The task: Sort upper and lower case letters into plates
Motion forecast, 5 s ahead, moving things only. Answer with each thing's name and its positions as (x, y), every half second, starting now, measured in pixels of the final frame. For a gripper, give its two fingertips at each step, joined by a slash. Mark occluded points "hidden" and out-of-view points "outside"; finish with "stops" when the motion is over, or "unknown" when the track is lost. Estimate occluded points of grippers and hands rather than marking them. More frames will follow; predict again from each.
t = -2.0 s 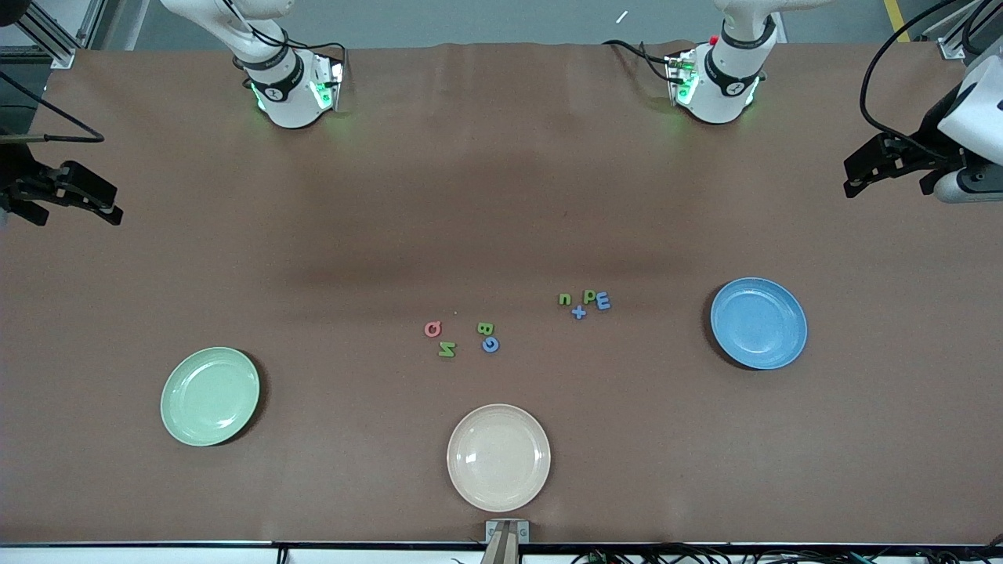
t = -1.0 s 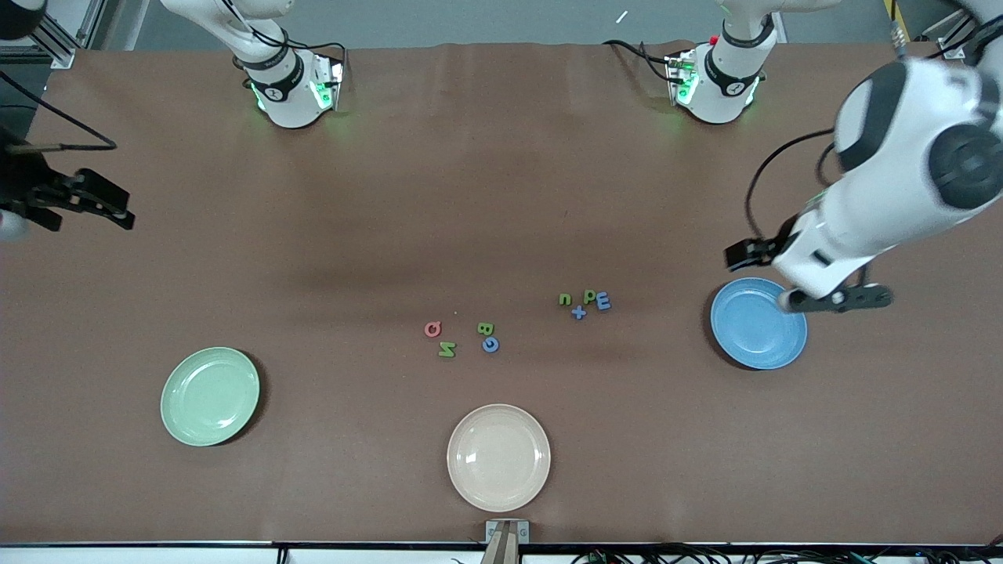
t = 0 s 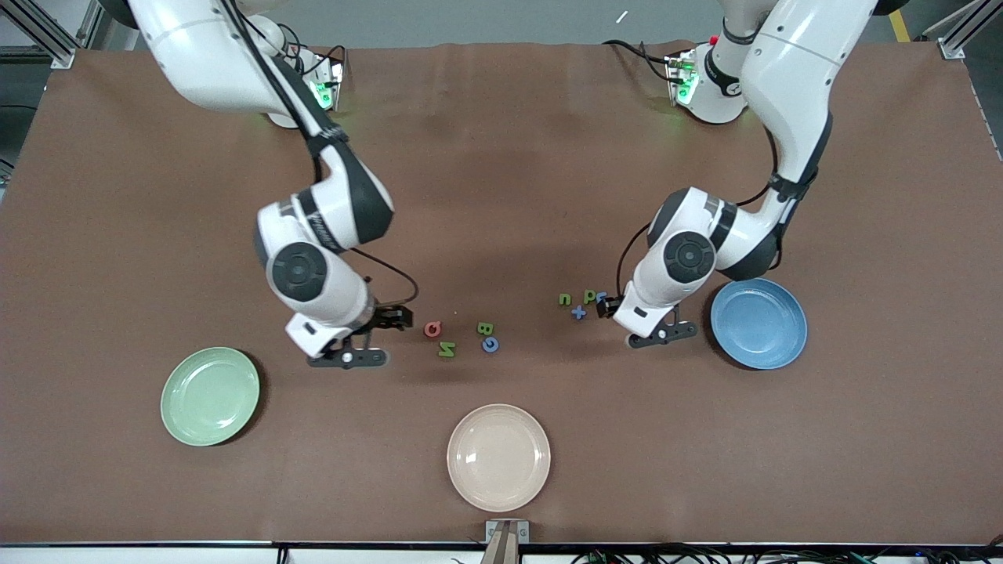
red letter Q: (433, 329) hidden hidden hidden hidden hidden hidden (226, 404) stops
blue letter m: (603, 301) hidden hidden hidden hidden hidden hidden (758, 332) stops
robot's left gripper: (608, 314)/(645, 306) (588, 313)/(614, 306) (594, 309)/(608, 305) (645, 323)/(657, 319) (737, 347)/(749, 344) (756, 339)/(777, 333) (684, 329)/(725, 313) (601, 299)/(636, 286) (561, 287)/(590, 277) (577, 286)/(601, 278) (580, 296)/(598, 289)
robot's right gripper: (353, 327)/(399, 325) (402, 336)/(443, 336) (417, 333)/(449, 332) (425, 332)/(441, 332) (366, 363)/(383, 363) (236, 396)/(255, 391) (199, 408)/(237, 397) (303, 383)/(347, 376) (404, 347)/(446, 351) (429, 349)/(467, 352) (442, 353)/(457, 354)

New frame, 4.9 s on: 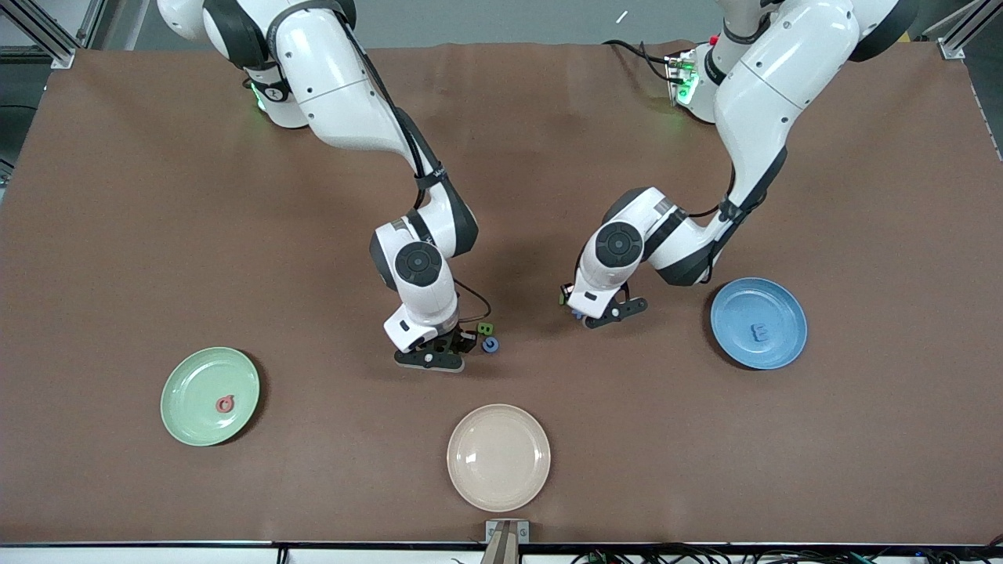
robot's left gripper: (579, 294)/(598, 287) (589, 306)/(598, 302) (628, 330)/(638, 326) (734, 327)/(745, 323) (725, 312)/(747, 303) (618, 321)/(656, 303) (564, 321)/(594, 300) (566, 323)/(585, 309) (589, 336)/(597, 329) (718, 349)/(728, 344) (756, 326)/(768, 322)
robot's right gripper: (441, 352)/(458, 354) (419, 360)/(435, 361) (306, 382)/(324, 379) (194, 390)/(212, 383) (193, 398)/(226, 383) (261, 391)/(306, 379) (393, 349)/(436, 348) (452, 334)/(493, 337) (470, 323)/(505, 325) (476, 328)/(498, 329) (476, 329)/(491, 329)

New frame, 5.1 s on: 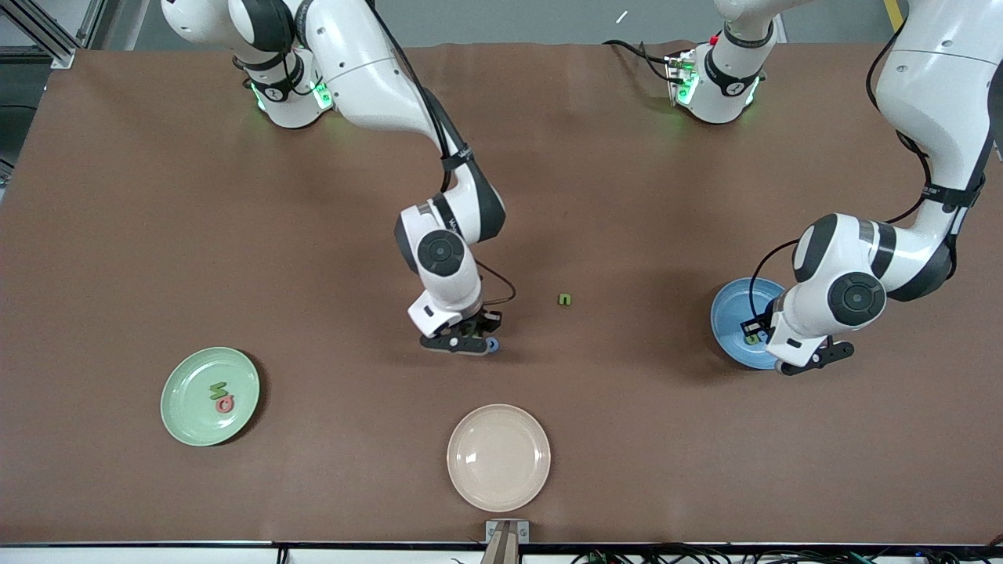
robot's left gripper: (754, 326)/(769, 321) (688, 327)/(728, 310) (590, 301)/(623, 285) (559, 288)/(585, 282) (553, 294)/(576, 291) (559, 303)/(572, 302) (588, 322)/(599, 320) (682, 350)/(693, 348) (753, 345)/(766, 344) (781, 333)/(794, 332) (782, 328)/(794, 327)
robot's right gripper: (469, 330)/(483, 331) (349, 367)/(366, 364) (203, 390)/(220, 381) (177, 409)/(204, 392) (225, 408)/(269, 387) (332, 371)/(377, 369) (418, 355)/(460, 365) (455, 355)/(495, 360) (471, 350)/(507, 351) (482, 351)/(503, 351) (475, 356)/(490, 357)

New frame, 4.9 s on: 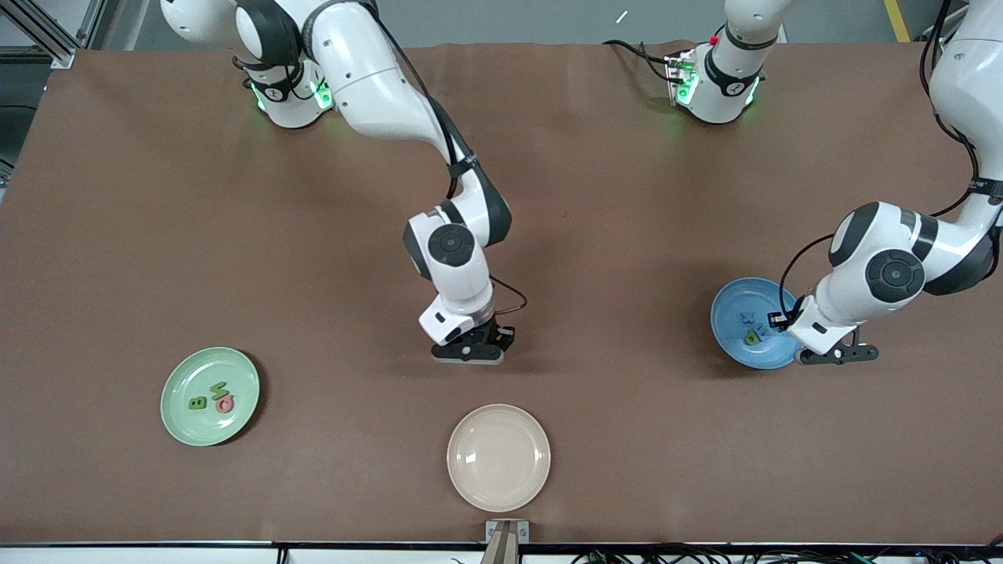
green letter N: (218, 390) (218, 390) hidden hidden hidden hidden hidden hidden hidden (176, 390) hidden
green letter B: (197, 403) (197, 403) (197, 403) (197, 403) hidden hidden hidden hidden hidden hidden (154, 407)
green plate: (210, 396) (210, 396) (210, 396) (210, 396) (210, 396) (210, 396) (210, 396) (209, 394) (195, 382) (163, 390) (163, 390)
robot's left gripper: (782, 328)/(794, 327) (779, 326)/(791, 325) (773, 332)/(817, 329) (821, 321)/(880, 312) (819, 278)/(885, 271) (825, 275)/(894, 267) (810, 278)/(877, 270) (831, 265)/(897, 256) (839, 242)/(902, 231) (830, 213)/(894, 203) (837, 209)/(902, 201)
robot's right gripper: (481, 355)/(496, 355) (364, 378)/(380, 376) (230, 386)/(232, 385) (228, 390)/(238, 386) (235, 385)/(264, 375) (242, 370)/(271, 363) (240, 374)/(265, 370) (242, 373)/(265, 369) (246, 372)/(248, 371) (209, 370)/(213, 369) (234, 361)/(263, 355)

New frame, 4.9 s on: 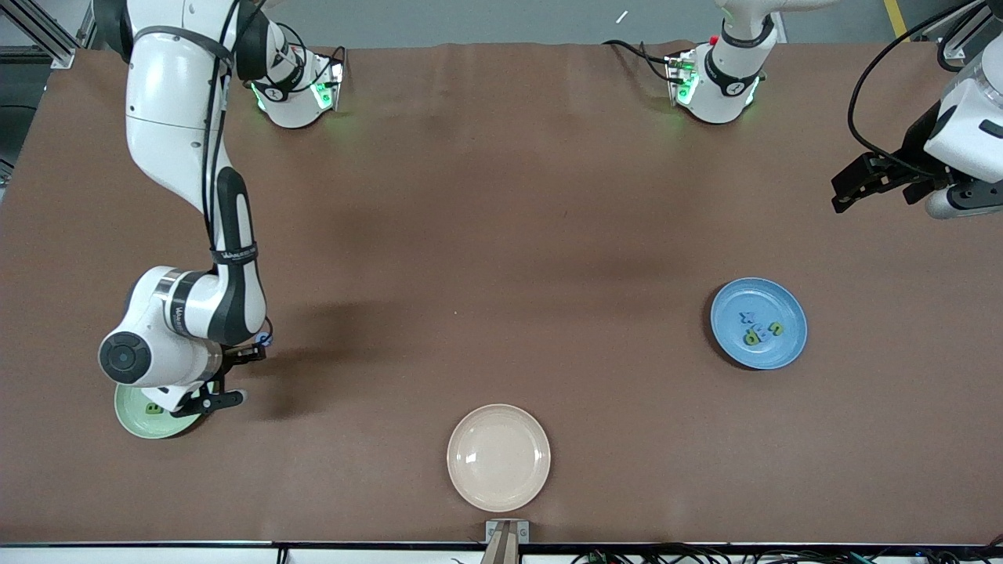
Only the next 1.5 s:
robot's right gripper: (233, 361)/(258, 356) (241, 346)/(274, 341) (255, 340)/(282, 337) unknown

